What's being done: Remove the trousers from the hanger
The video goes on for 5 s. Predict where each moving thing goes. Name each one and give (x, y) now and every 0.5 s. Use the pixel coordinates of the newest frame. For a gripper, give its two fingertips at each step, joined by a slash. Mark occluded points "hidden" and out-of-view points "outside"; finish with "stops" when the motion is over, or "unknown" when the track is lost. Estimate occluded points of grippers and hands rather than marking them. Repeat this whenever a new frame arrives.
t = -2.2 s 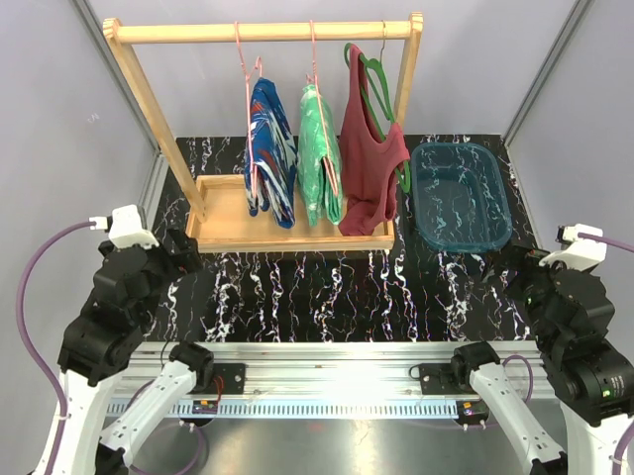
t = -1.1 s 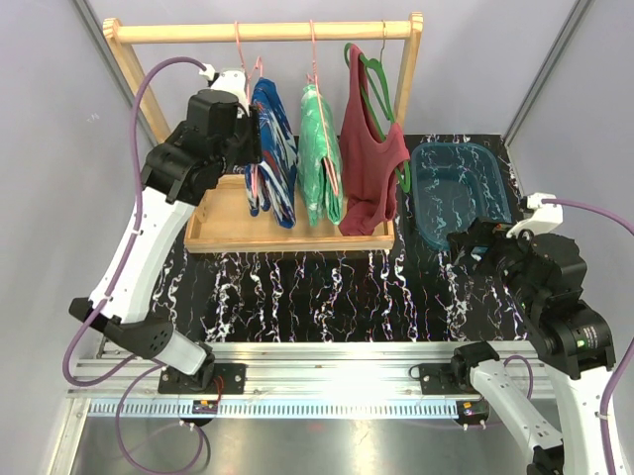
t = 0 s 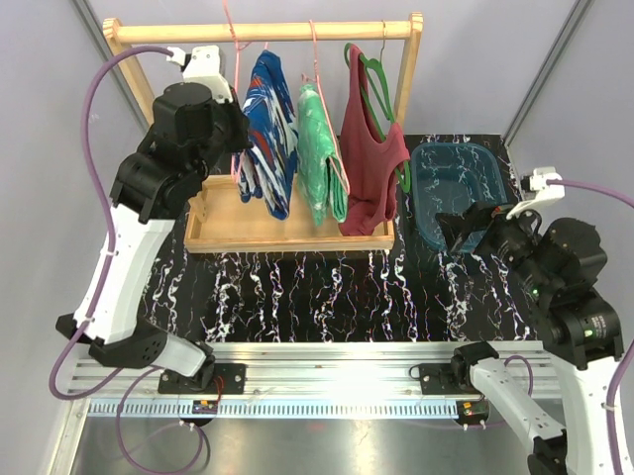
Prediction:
blue patterned trousers: (267, 137) (234, 193) (236, 216) (239, 215) (236, 215) (234, 210) (233, 205) (219, 203) (207, 192) (207, 186) (218, 185)
pink wire hanger: (245, 91) (203, 153) (193, 177) (193, 174) (191, 171) (187, 168) (182, 164) (175, 162) (160, 154) (155, 150) (166, 146)
robot's left gripper: (246, 120)/(246, 120) (207, 182)/(207, 182) (214, 197)/(214, 197) (218, 194)/(218, 194) (215, 192)/(215, 192) (210, 188)/(210, 188) (208, 187)/(208, 187) (201, 181)/(201, 181) (190, 174)/(190, 174) (188, 172)/(188, 172) (192, 166)/(192, 166)
robot's right gripper: (438, 212)/(476, 206) (378, 170)/(411, 145) (265, 249)/(296, 216) (230, 241)/(266, 214) (220, 234)/(255, 210) (225, 240)/(256, 217) (224, 234)/(254, 212) (216, 244)/(248, 219) (227, 262)/(258, 235) (223, 247)/(254, 223) (234, 230)/(264, 205)

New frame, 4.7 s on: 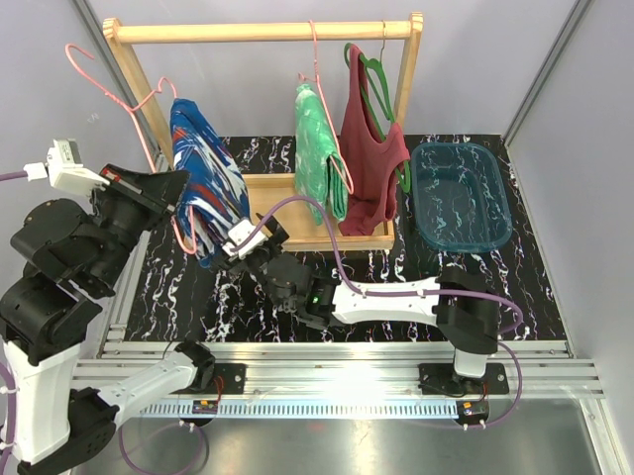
blue patterned trousers: (209, 184) (224, 185) (234, 195) (250, 199) (268, 194) (301, 161) (334, 127) (396, 120) (453, 137) (512, 155) (540, 191)
green tie-dye trousers: (319, 156) (319, 158) (319, 157) (318, 158) (318, 159) (318, 159) (317, 159) (316, 161) (314, 165) (313, 168) (325, 155)
pink wire hanger: (155, 148) (174, 145) (187, 151) (203, 163) (214, 179) (209, 199) (205, 218) (208, 225) (216, 227) (224, 230) (225, 230)
pink wire hanger: (324, 115) (324, 115) (324, 115) (324, 115) (324, 115) (324, 115) (324, 115) (325, 115) (328, 115) (330, 116) (337, 111)
robot's left gripper: (187, 170)/(187, 170) (200, 167)/(200, 167) (212, 177)/(212, 177) (235, 186)/(235, 186) (224, 216)/(224, 216) (217, 241)/(217, 241) (213, 250)/(213, 250) (208, 251)/(208, 251) (217, 250)/(217, 250) (226, 255)/(226, 255) (227, 256)/(227, 256)
robot's right gripper: (226, 238)/(257, 214) (234, 229)/(263, 203) (227, 210)/(255, 187) (236, 195)/(248, 184) (245, 185)/(246, 185) (250, 127)/(251, 126) (323, 41)/(324, 41) (497, 17)/(499, 17) (571, 63)/(573, 64) (620, 107)/(621, 108) (601, 124)/(602, 124)

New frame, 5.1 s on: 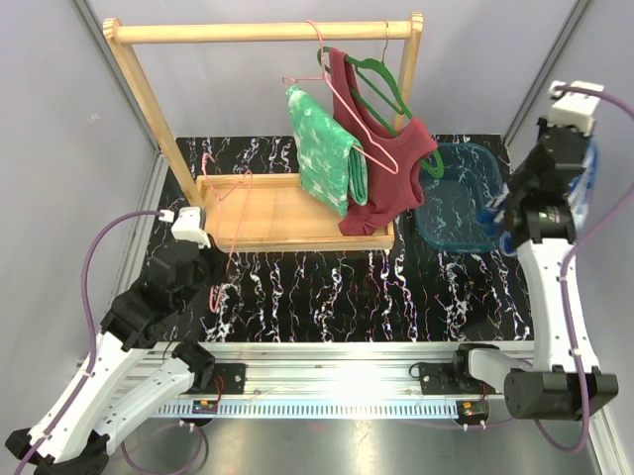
blue patterned trousers: (543, 196) (519, 196) (518, 196) (481, 196) (473, 186) (463, 191) (460, 190) (459, 199) stops
green tie-dye trousers: (327, 153) (312, 165) (324, 156) (318, 161) (316, 161) (326, 156) (313, 163) (326, 155) (316, 161) (323, 157) (323, 157)
pink wire hanger: (225, 230) (225, 230) (228, 230) (229, 230) (229, 230) (229, 230) (229, 230) (229, 230) (217, 194) (216, 149) (210, 89)
robot's left gripper: (227, 256)/(227, 256) (227, 255)/(227, 255) (229, 255)/(229, 255) (229, 256)/(229, 256) (230, 256)/(230, 256) (230, 256)/(230, 256) (230, 256)/(230, 256) (230, 256)/(230, 256) (219, 230)/(219, 230) (223, 192)/(223, 192) (214, 123)/(214, 123)
robot's right gripper: (585, 132)/(586, 132) (554, 148)/(555, 148) (545, 149)/(546, 149) (488, 146)/(489, 146) (473, 133)/(474, 133) (444, 140)/(471, 137) (447, 139)/(479, 144) (426, 179)/(454, 184) (449, 144)/(482, 151) (471, 143)/(512, 153) (438, 191)/(470, 193)

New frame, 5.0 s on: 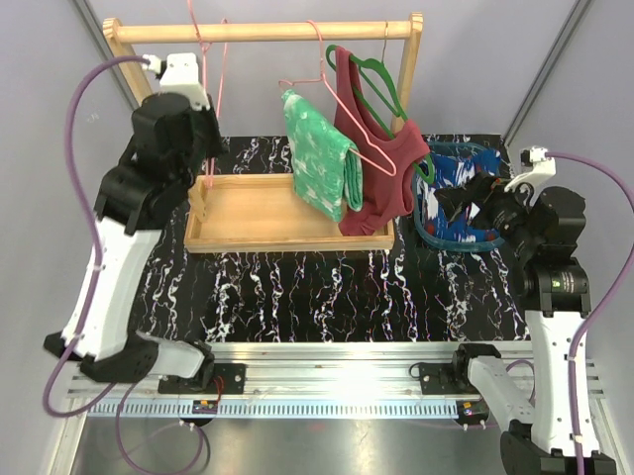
green tie-dye trousers: (323, 157) (314, 162) (326, 155) (317, 161) (315, 160) (319, 155) (314, 150) (318, 136) (264, 172) (274, 178) (262, 181)
pink wire hanger: (210, 89) (231, 107) (241, 111) (232, 108) (228, 105) (230, 104) (231, 104) (231, 106) (226, 107) (234, 106) (223, 103)
pink wire hanger: (335, 112) (330, 114) (337, 111) (331, 113) (323, 114) (312, 113) (295, 111) (282, 105) (247, 145) (245, 151) (242, 152)
robot's left gripper: (214, 123)/(214, 123) (226, 143)/(236, 143) (239, 153)/(282, 154) (318, 127)/(364, 128) (314, 130)/(323, 130) (309, 135)/(309, 135) (300, 131)/(300, 131) (291, 125)/(291, 125) (270, 162)/(270, 162) stops
robot's right gripper: (438, 191)/(470, 193) (437, 205)/(469, 202) (442, 203)/(474, 205) (441, 207)/(472, 209) (439, 211)/(470, 211) (433, 210)/(462, 208) (424, 180)/(450, 169) (365, 160)/(396, 134) (283, 225)/(316, 197) (268, 206)/(304, 185) (265, 218)/(299, 196)

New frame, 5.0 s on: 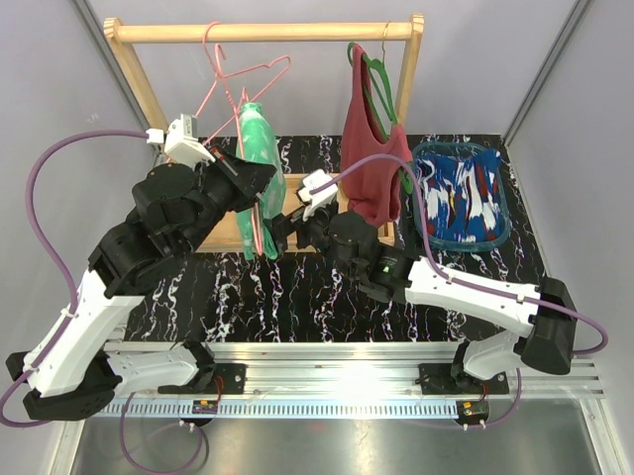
green tie-dye trousers: (261, 181) (277, 177) (272, 176) (274, 169) (269, 170) (281, 166) (284, 175) (303, 135) (439, 103) (508, 155) (505, 192)
pink wire hanger: (222, 103) (227, 104) (225, 105) (232, 105) (235, 107) (232, 107) (234, 107) (242, 107) (228, 108) (234, 108) (228, 107)
pink wire hanger: (242, 152) (246, 150) (244, 148) (244, 140) (246, 140) (250, 147) (252, 186) (259, 207) (270, 211) (274, 212) (278, 215)
robot's left gripper: (272, 166)/(272, 166) (274, 164)/(274, 164) (274, 162)/(274, 162) (274, 154)/(274, 154) (277, 155)/(277, 155) (277, 164)/(277, 164) (272, 210)/(272, 210) (271, 235)/(271, 235) (269, 251)/(269, 251) (270, 253)/(270, 253) (275, 257)/(275, 257)
robot's right gripper: (266, 220)/(300, 198) (270, 208)/(305, 187) (269, 204)/(300, 179) (281, 196)/(313, 170) (264, 183)/(294, 162) (276, 164)/(278, 162) (288, 142)/(291, 140) (320, 66)/(324, 64) outside (572, 93)/(576, 93) (517, 161)/(520, 160)

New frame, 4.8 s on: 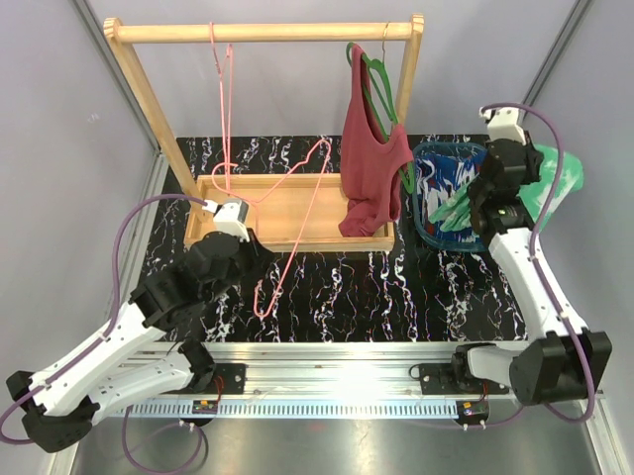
green tie-dye trousers: (515, 192) (486, 193) (466, 194) (459, 198) stops
pink wire hanger: (225, 107) (234, 107) (239, 108) (240, 107) (234, 107) (227, 107) stops
pink wire hanger: (278, 214) (278, 218) (271, 208) (267, 183) (271, 156) (275, 129) (274, 110) (268, 104) (263, 105) (263, 108) (258, 106)
robot's left gripper: (273, 255)/(273, 255) (274, 257)/(274, 257) (263, 251)/(263, 251) (261, 228)/(261, 228) (286, 183)/(286, 183) (273, 182)/(273, 182) (263, 143)/(263, 143) (253, 132)/(253, 132) (254, 145)/(275, 145) (204, 191)/(246, 188) (185, 257)/(225, 255)
robot's right gripper: (538, 154)/(541, 154) (471, 151)/(473, 150) (426, 172)/(446, 170) (458, 144)/(491, 153) (438, 178)/(466, 188) (473, 116)/(508, 131) (445, 176)/(476, 185) (436, 191)/(465, 200) (433, 194)/(461, 201) (436, 228)/(472, 230) (456, 250)/(497, 251)

